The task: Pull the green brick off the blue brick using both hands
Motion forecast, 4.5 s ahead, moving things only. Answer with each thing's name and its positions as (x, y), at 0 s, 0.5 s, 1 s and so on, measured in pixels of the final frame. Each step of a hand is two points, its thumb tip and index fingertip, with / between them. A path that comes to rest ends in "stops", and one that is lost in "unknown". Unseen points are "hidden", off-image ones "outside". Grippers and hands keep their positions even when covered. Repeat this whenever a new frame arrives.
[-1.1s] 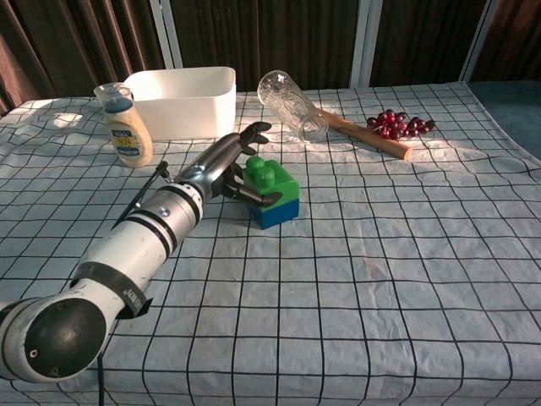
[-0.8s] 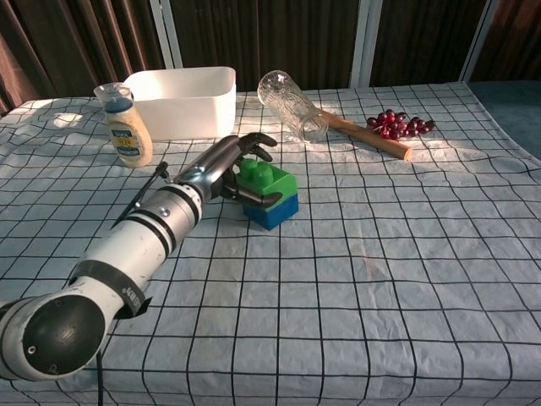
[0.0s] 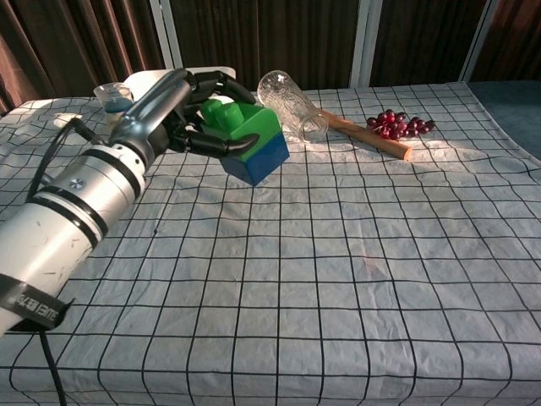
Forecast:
green toy brick: (242, 129) (233, 113) (235, 111) (246, 109) (250, 99) (221, 76) (152, 111) (119, 186) (136, 211) (136, 211)
blue toy brick: (253, 154) (249, 143) (251, 143) (259, 145) (266, 145) (294, 142) (363, 157) (412, 183) (411, 199) (408, 201)
left robot hand: (258, 137)/(254, 102) (248, 123)/(247, 86) (249, 120)/(250, 82) (260, 119)/(262, 79) (261, 111)/(265, 71) (231, 87)/(237, 48) (161, 121)/(167, 88) (111, 204)/(121, 159) (67, 215)/(90, 140) outside
right robot hand: outside (375, 133)/(340, 85) (300, 137)/(276, 86) (272, 158)/(265, 104) (267, 163)/(269, 106) (298, 162)/(295, 105) (369, 178)/(355, 125) (425, 195)/(395, 145) (488, 178)/(459, 108) outside

